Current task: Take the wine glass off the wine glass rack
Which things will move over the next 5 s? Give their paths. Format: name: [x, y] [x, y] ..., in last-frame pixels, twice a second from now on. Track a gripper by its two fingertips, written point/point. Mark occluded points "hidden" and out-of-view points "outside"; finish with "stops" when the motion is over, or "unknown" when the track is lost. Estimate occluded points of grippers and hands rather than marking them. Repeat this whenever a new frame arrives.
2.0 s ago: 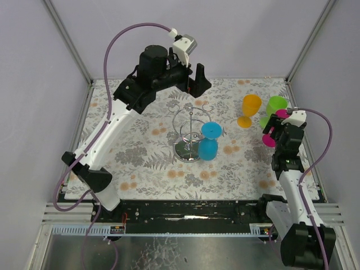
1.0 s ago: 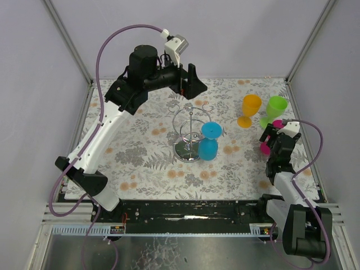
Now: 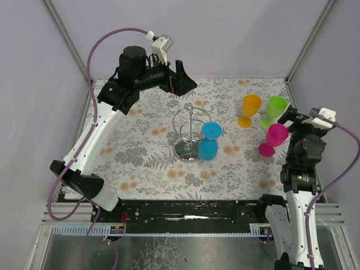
blue plastic wine glass: [209, 141] [209, 141] [209, 141] [209, 141] [209, 141] [209, 141] [210, 141] [212, 143] [214, 146] [218, 149] [228, 139]
robot's left gripper: [181, 77]/[197, 84] [164, 75]/[179, 72] [166, 77]/[179, 72] [166, 77]/[179, 73] [166, 78]/[179, 73] [166, 78]/[179, 73] [166, 78]/[179, 73] [167, 78]/[179, 73] [167, 78]/[180, 73] [168, 78]/[180, 73] [184, 83]/[192, 77]
robot's right gripper: [290, 105]/[315, 113] [256, 92]/[267, 99] [236, 111]/[241, 121] [222, 121]/[227, 130] [220, 123]/[223, 129] [218, 125]/[220, 128] [219, 127]/[220, 129] [220, 127]/[220, 127] [222, 130]/[222, 130] [225, 134]/[225, 134] [234, 130]/[234, 130]

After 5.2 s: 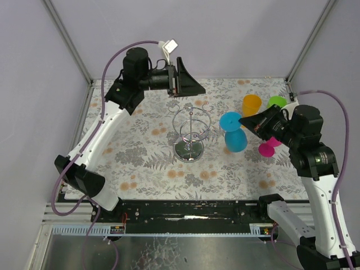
blue plastic wine glass: [233, 132] [240, 115] [237, 111] [233, 113] [235, 110] [241, 97] [246, 103] [250, 121] [249, 126] [263, 127] [272, 126]
robot's left gripper: [198, 92]/[205, 89] [213, 104]/[219, 101] [224, 108]/[230, 104] [231, 116]/[233, 113] [232, 117]/[233, 117] [238, 107]/[238, 107] [239, 133]/[239, 134] [235, 146]/[234, 146] [232, 148]/[231, 148] [238, 127]/[233, 147] [229, 72]/[241, 93]
robot's right gripper: [241, 120]/[241, 120] [246, 106]/[246, 106] [244, 107]/[244, 107] [242, 107]/[242, 107] [244, 108]/[247, 108] [253, 105]/[268, 113] [252, 101]/[268, 111] [242, 108]/[258, 117] [241, 113]/[257, 122] [255, 113]/[273, 122] [268, 111]/[289, 117]

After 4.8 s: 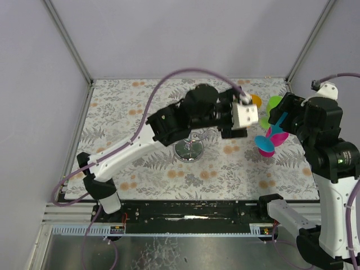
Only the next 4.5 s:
blue plastic wine glass: [276, 127] [266, 123] [256, 128] [249, 133] stops
robot's left gripper: [242, 100]/[246, 125] [196, 65]/[210, 71] [196, 74]/[210, 77] [197, 78]/[210, 80] [196, 79]/[209, 82] [197, 81]/[209, 83] [197, 83]/[209, 86] [195, 85]/[207, 89] [179, 84]/[194, 88] [157, 91]/[173, 93]
robot's right gripper: [271, 110]/[292, 117] [260, 112]/[279, 116] [250, 120]/[268, 122] [242, 127]/[259, 126] [240, 130]/[257, 129] [239, 129]/[257, 127] [240, 126]/[260, 125] [245, 122]/[266, 121] [260, 121]/[281, 126] [264, 127]/[286, 135]

